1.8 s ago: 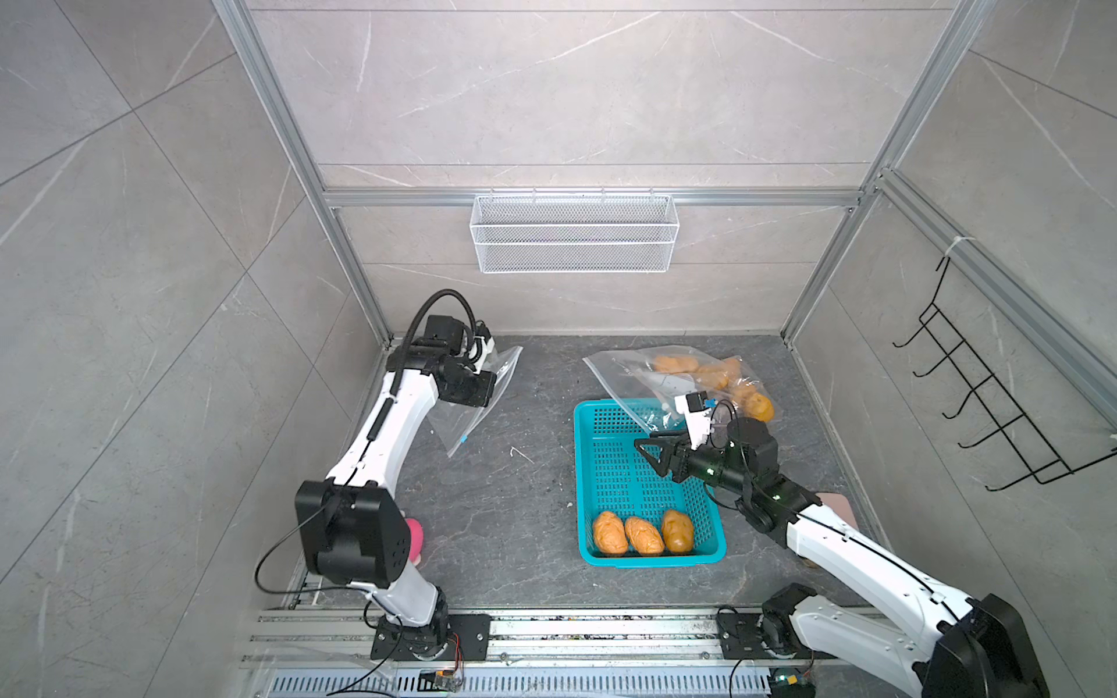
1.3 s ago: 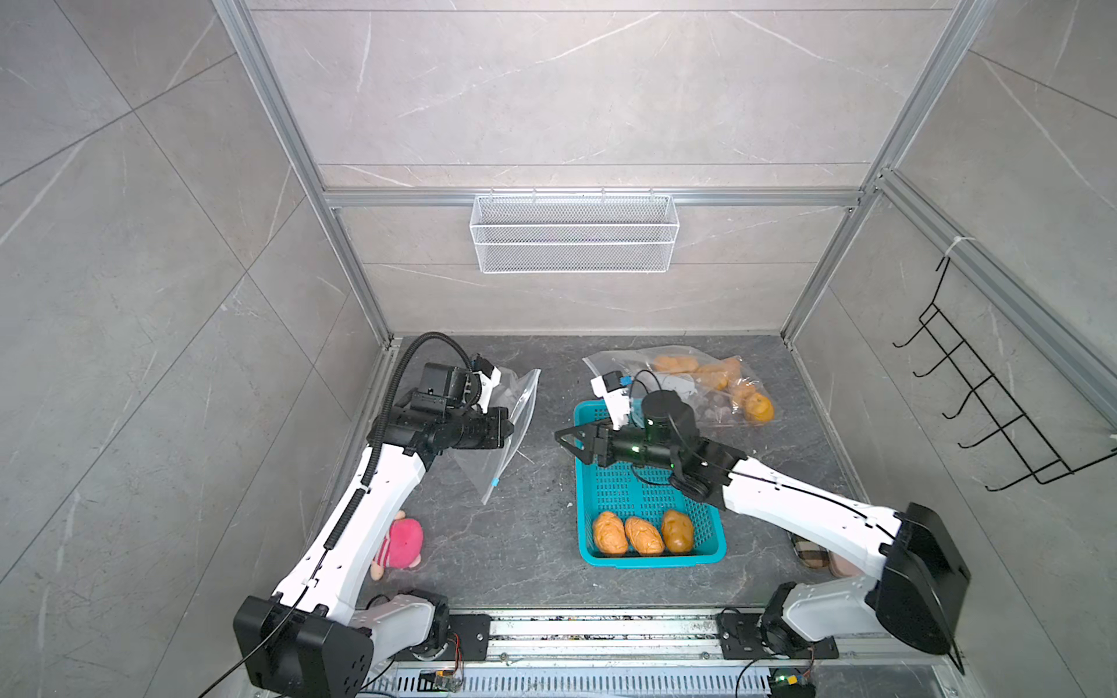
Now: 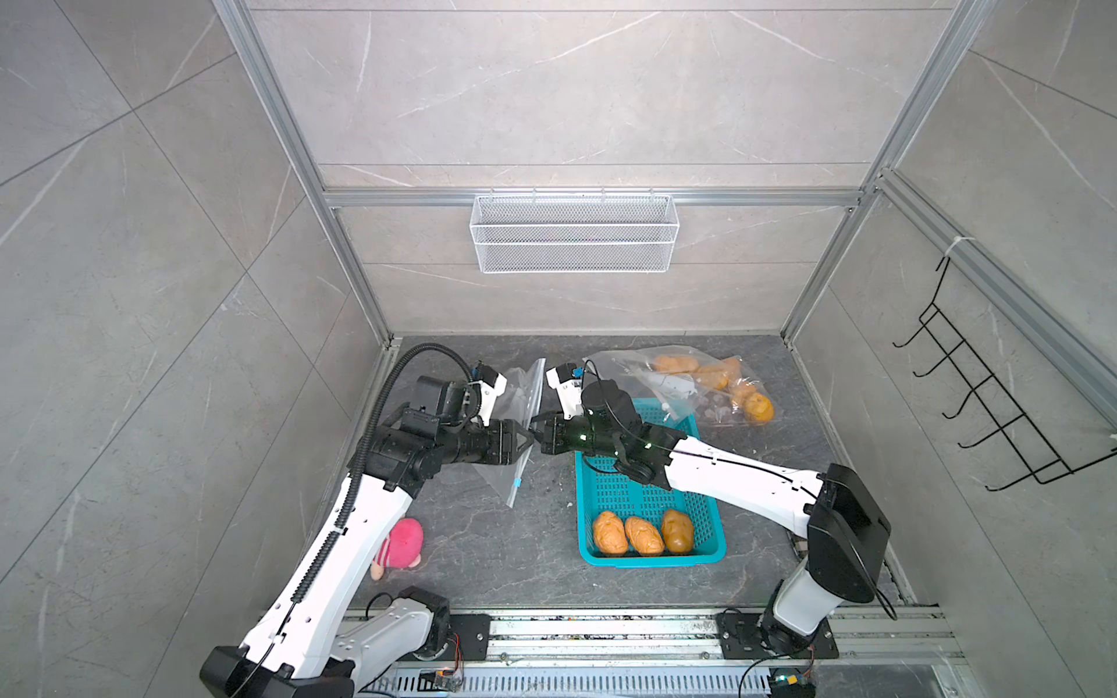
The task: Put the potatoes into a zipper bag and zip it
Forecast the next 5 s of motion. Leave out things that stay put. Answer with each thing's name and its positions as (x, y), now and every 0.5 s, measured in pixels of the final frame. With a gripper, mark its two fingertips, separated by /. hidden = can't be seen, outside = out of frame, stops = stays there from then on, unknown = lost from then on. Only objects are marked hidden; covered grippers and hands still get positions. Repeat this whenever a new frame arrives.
clear zipper bag: (503, 433) (505, 434) (507, 434) (512, 430) (514, 428) (511, 424) (492, 406) (485, 412) (511, 466) stops
robot's left gripper: (510, 439)/(532, 440) (510, 453)/(535, 460) (503, 437)/(526, 441) (497, 430)/(519, 434) (507, 417)/(524, 420) (514, 416)/(515, 416) (480, 402)/(481, 402) (492, 414)/(493, 414) (556, 458)/(557, 458) (552, 456)/(552, 456) (546, 453)/(547, 454)
robot's right gripper: (524, 424)/(524, 424) (524, 423)/(525, 423) (528, 427)/(529, 427) (534, 427)/(535, 427) (536, 429)/(537, 429) (532, 433)/(536, 432) (547, 411)/(569, 396) (612, 429)/(641, 416) (627, 485)/(655, 471) (611, 535)/(636, 521) (603, 531)/(627, 523)

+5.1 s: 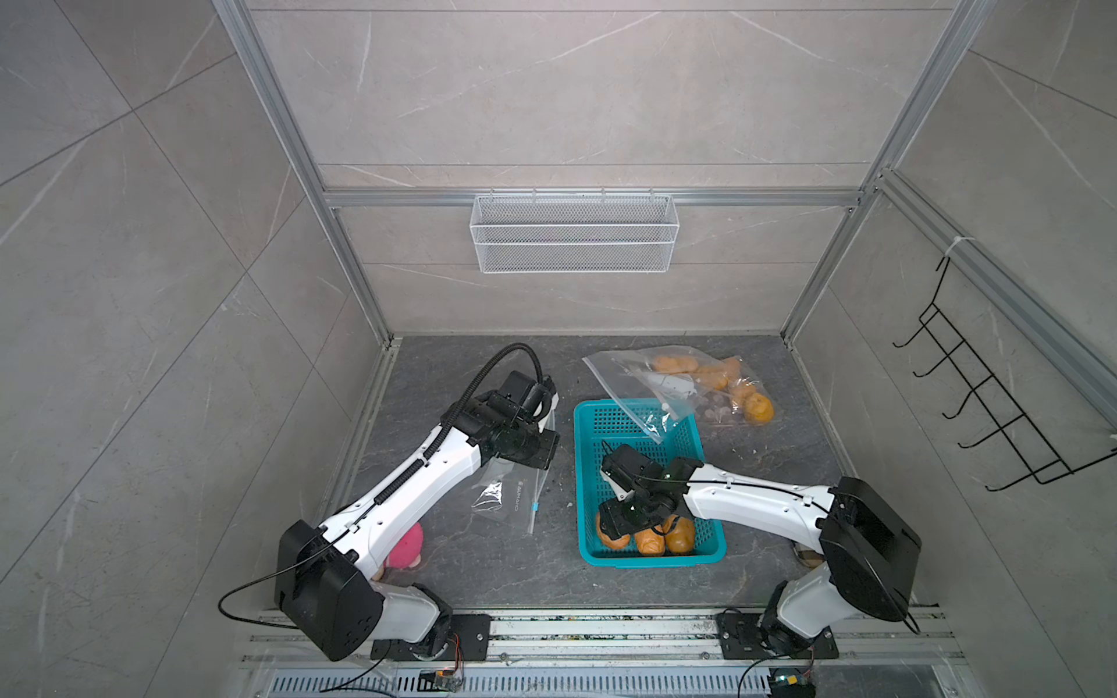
orange-brown potato: (613, 529) (604, 513) (582, 456) (561, 410) (550, 415) (556, 429) (551, 443) (548, 455) (553, 437) stops
robot's right gripper: (603, 529)/(627, 521) (597, 514)/(617, 508) (580, 438)/(597, 433) (554, 411)/(569, 409) (541, 415)/(555, 415) (552, 430)/(568, 429) (545, 445)/(560, 440) (536, 457)/(551, 451) (548, 434)/(564, 434) (541, 428)/(564, 432) (557, 426)/(571, 427)

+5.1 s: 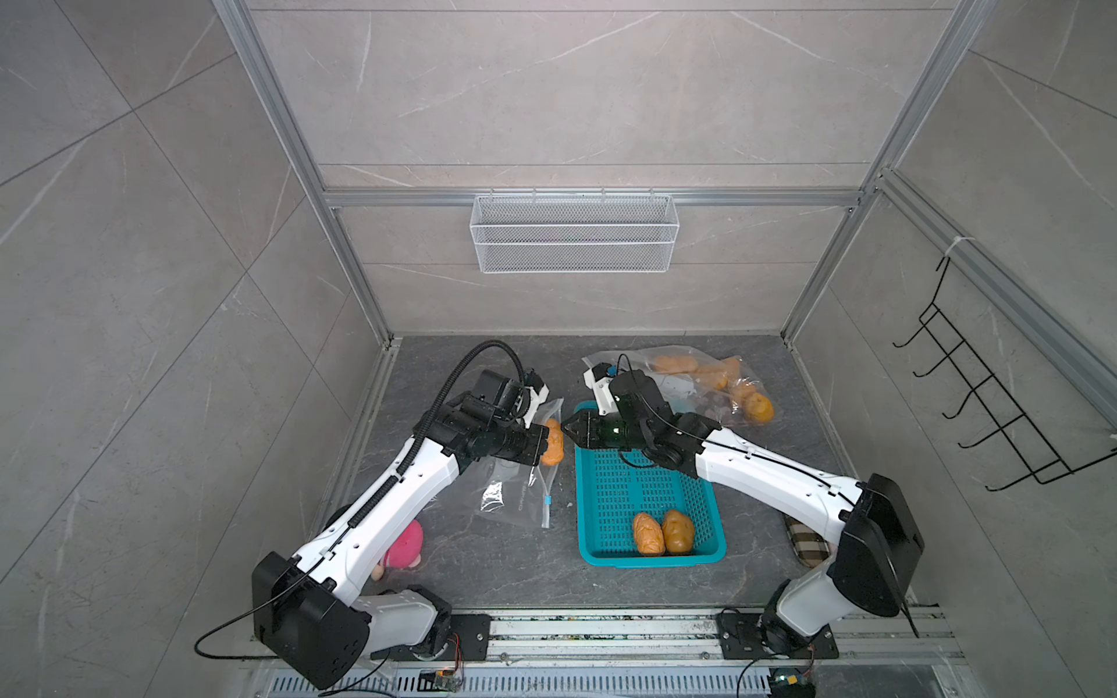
orange-brown potato: (550, 443) (546, 455) (477, 471) (464, 473) (464, 473) (464, 473) (464, 473) (465, 473) stops
oblong orange-brown potato: (648, 534) (648, 534) (648, 534) (648, 534) (648, 534) (649, 534) (649, 527) (618, 482) (562, 433) (552, 435) (543, 438)
robot's right gripper: (561, 427)/(571, 427) (553, 442)/(558, 442) (566, 437)/(574, 437) (618, 464)/(639, 462) (639, 529)/(665, 523) (636, 539)/(663, 532) (639, 538)/(662, 531) (611, 480)/(631, 475) (543, 433)/(557, 432) (532, 428)/(545, 429) (532, 438)/(546, 439)

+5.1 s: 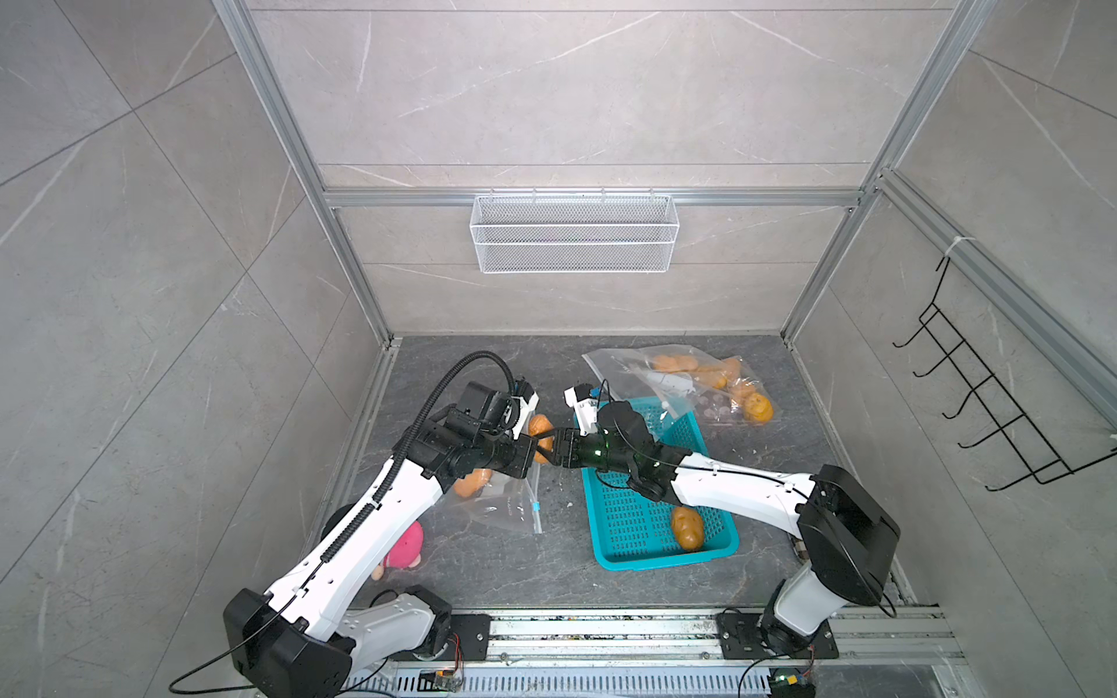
oblong orange-brown potato: (541, 438) (539, 459) (542, 450) (542, 434) (544, 443) (539, 455) (539, 455) (494, 478) stops
robot's right gripper: (531, 441)/(546, 441) (527, 469)/(543, 465) (526, 461)/(544, 458) (528, 430)/(544, 434) (530, 437)/(550, 442) (541, 437)/(558, 439) (547, 446)/(551, 446) (535, 462)/(541, 463) (599, 440)/(615, 437) (658, 513)/(688, 506) (669, 526)/(702, 519)

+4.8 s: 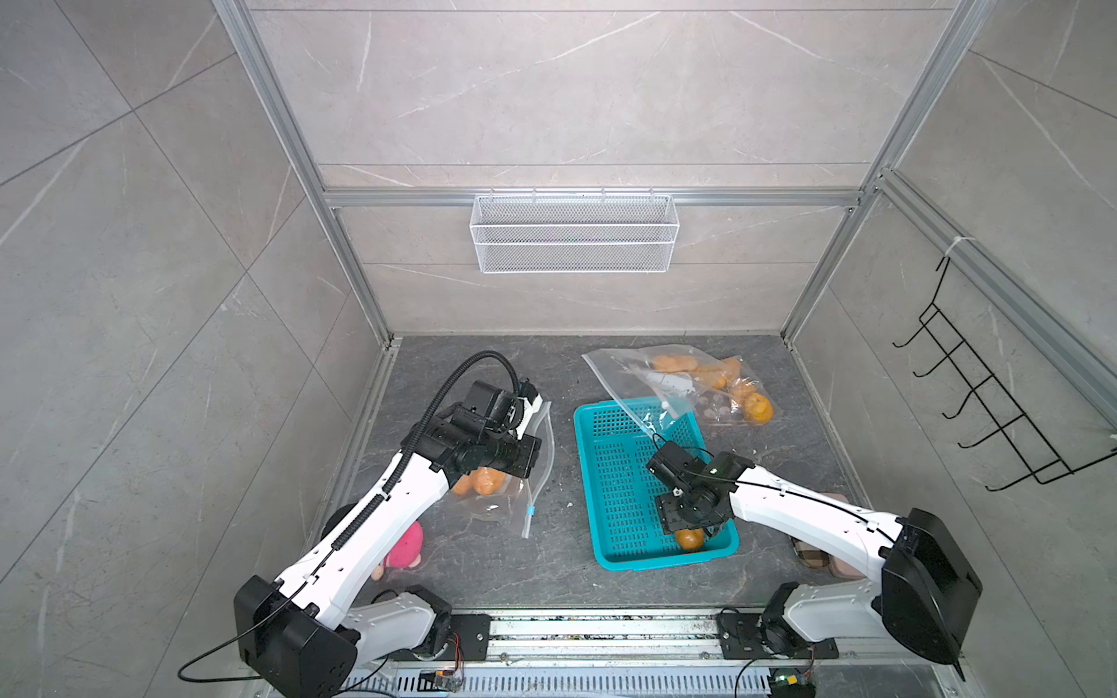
darker brown potato: (688, 529) (686, 529) (673, 517) (635, 483) (605, 465) (585, 463) (567, 459) (557, 453) (550, 444) stops
robot's right gripper: (666, 520)/(699, 514) (669, 531)/(699, 524) (658, 522)/(685, 516) (619, 473)/(642, 470) (591, 462)/(612, 460) (573, 461)/(594, 459) (549, 458)/(570, 456) (546, 452)/(566, 450) (537, 439)/(556, 438) stops

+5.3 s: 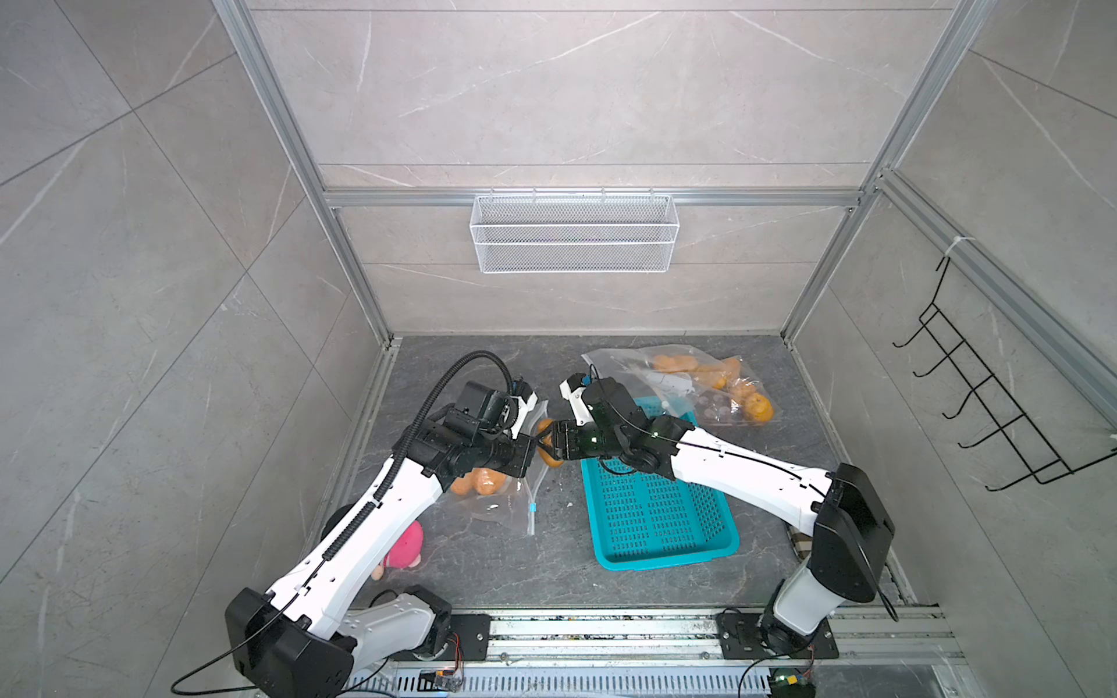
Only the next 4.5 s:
darker brown potato: (548, 441) (547, 437) (543, 433) (537, 431) (537, 441) (536, 450) (531, 458) (518, 463) (506, 469) (500, 471)
robot's right gripper: (538, 440)/(559, 438) (535, 437)/(556, 434) (533, 429)/(552, 425) (523, 432)/(541, 430) (523, 437)/(542, 435) (524, 445)/(543, 442) (522, 452)/(544, 449) (525, 458)/(547, 453) (527, 459)/(540, 455) (557, 440)/(571, 430)

